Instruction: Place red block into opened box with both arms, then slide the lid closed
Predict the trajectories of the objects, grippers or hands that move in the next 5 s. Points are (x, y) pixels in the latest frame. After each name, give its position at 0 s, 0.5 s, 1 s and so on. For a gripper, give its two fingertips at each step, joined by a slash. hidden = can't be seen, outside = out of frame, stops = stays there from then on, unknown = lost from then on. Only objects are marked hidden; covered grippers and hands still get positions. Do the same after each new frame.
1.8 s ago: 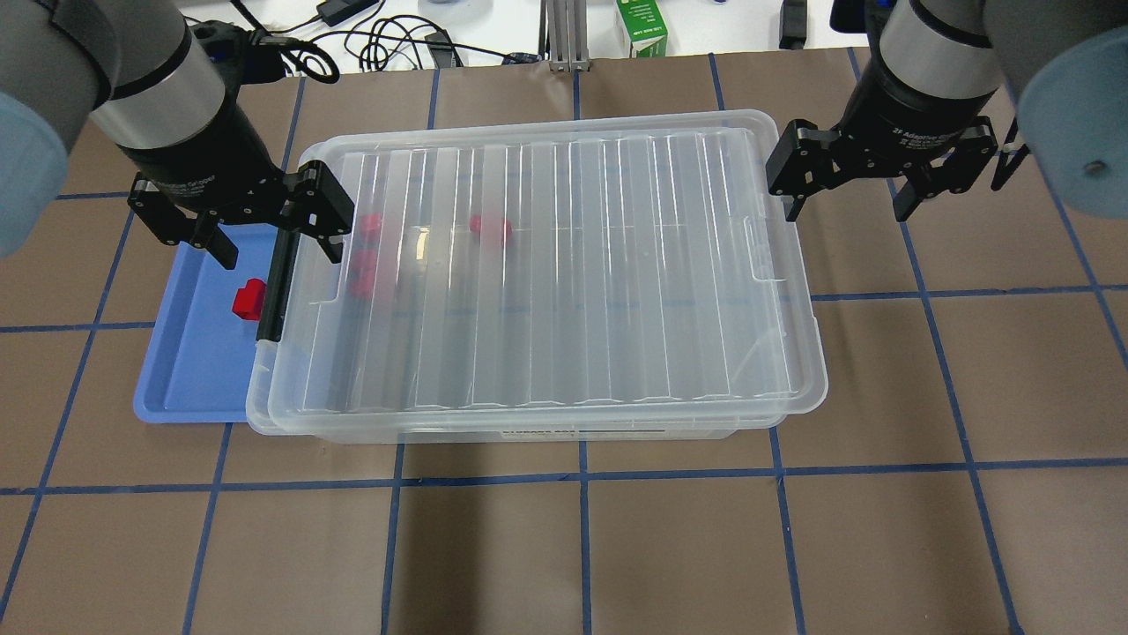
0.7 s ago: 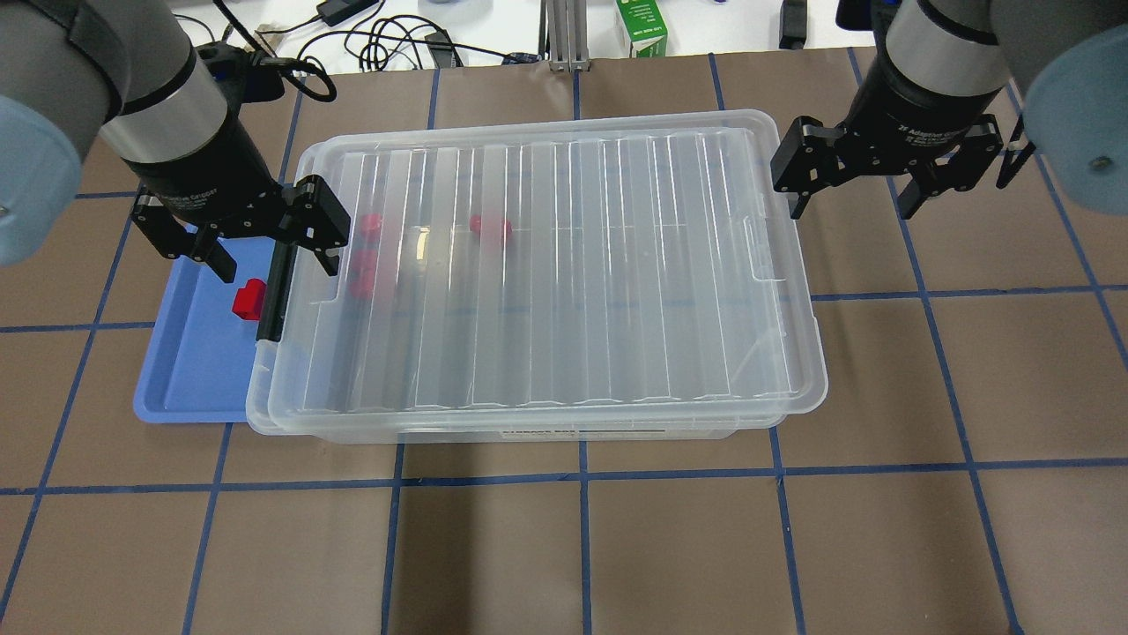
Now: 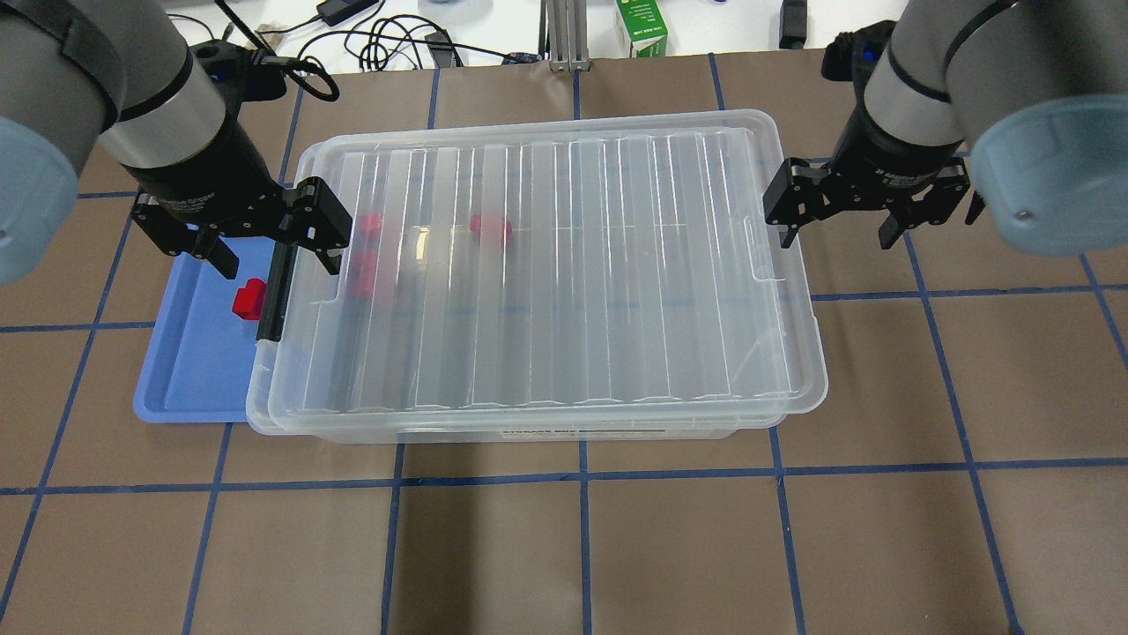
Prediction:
clear ribbed plastic lid: (541, 270) (541, 270) (541, 270) (546, 270) (580, 269) (629, 267) (670, 265) (703, 266) (727, 267) (742, 268) (745, 268)
robot's left gripper: (240, 272)/(333, 268) (234, 283)/(330, 281) (209, 278)/(300, 275) (155, 286)/(239, 285) (119, 301)/(195, 300) (92, 304)/(162, 307) (121, 302)/(185, 306) (143, 302)/(203, 306) (160, 302)/(219, 306) (173, 303)/(230, 305) (196, 303)/(252, 304)
robot's right gripper: (788, 238)/(879, 240) (769, 248)/(848, 249) (766, 246)/(843, 246) (769, 249)/(844, 250) (819, 241)/(895, 241) (865, 239)/(943, 235) (907, 239)/(987, 235) (942, 242)/(1022, 234) (976, 244)/(1059, 236) (987, 247)/(1071, 238) (991, 242)/(1075, 233)

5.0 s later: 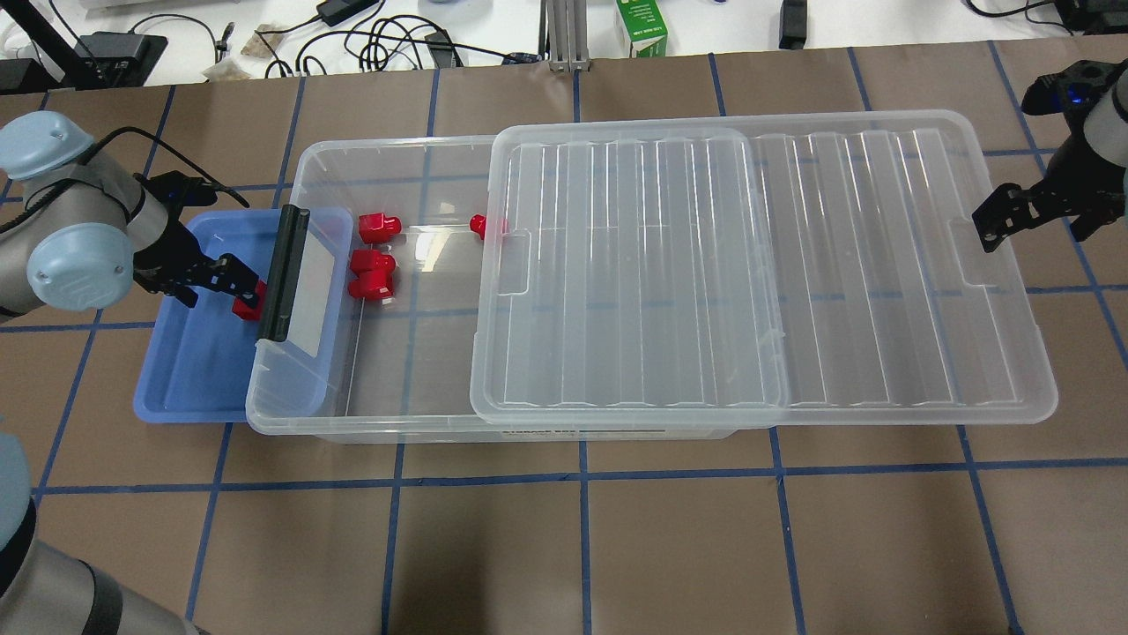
red block: (250, 300) (250, 300) (245, 301) (220, 291) (174, 255) (153, 219) (270, 244) (381, 269) (406, 288) (405, 300) (403, 311)
robot's left gripper: (196, 303)/(252, 304) (216, 306)/(270, 307) (222, 308)/(268, 309) (208, 297)/(230, 299) (160, 264)/(184, 267) (142, 228)/(168, 229) (266, 235)/(295, 234) (375, 270)/(402, 270) (397, 293)/(422, 294) (386, 306)/(409, 306) (391, 319)/(413, 319)
robot's right gripper: (991, 243)/(1075, 234) (1008, 210)/(1099, 200) (1038, 194)/outside (941, 172)/(1043, 169) (803, 162)/(898, 166) (793, 159)/(889, 163) (796, 157)/(894, 162) (801, 156)/(899, 159) (857, 144)/(957, 144) (985, 141)/(1088, 129) (1107, 166)/outside

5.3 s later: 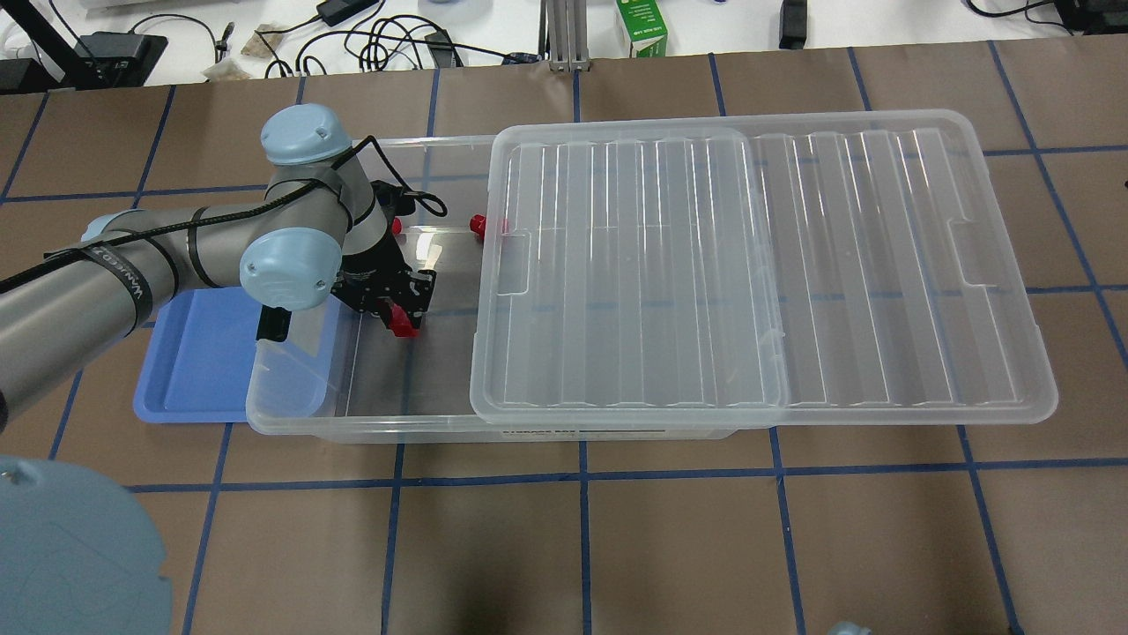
clear ribbed plastic lid: (745, 268) (745, 268) (745, 268) (739, 268) (702, 268) (628, 268) (569, 269) (544, 270) stops
robot's left gripper: (393, 324)/(415, 324) (377, 322)/(425, 321) (349, 281)/(414, 280) (297, 244)/(374, 243) (249, 273)/(339, 273) (243, 304)/(334, 305) (243, 316)/(334, 318) (242, 318)/(333, 320) (241, 317)/(333, 319) (239, 312)/(332, 314) (236, 309)/(330, 310)
robot's right gripper: outside (1077, 248)/outside (1045, 267)/outside (1027, 267)/(1112, 268) (981, 258)/(1064, 259) (898, 254)/(978, 257) (824, 247)/(902, 252) (810, 244)/(888, 247) (824, 213)/(909, 215) (813, 194)/(913, 201) (763, 211)/(864, 215)

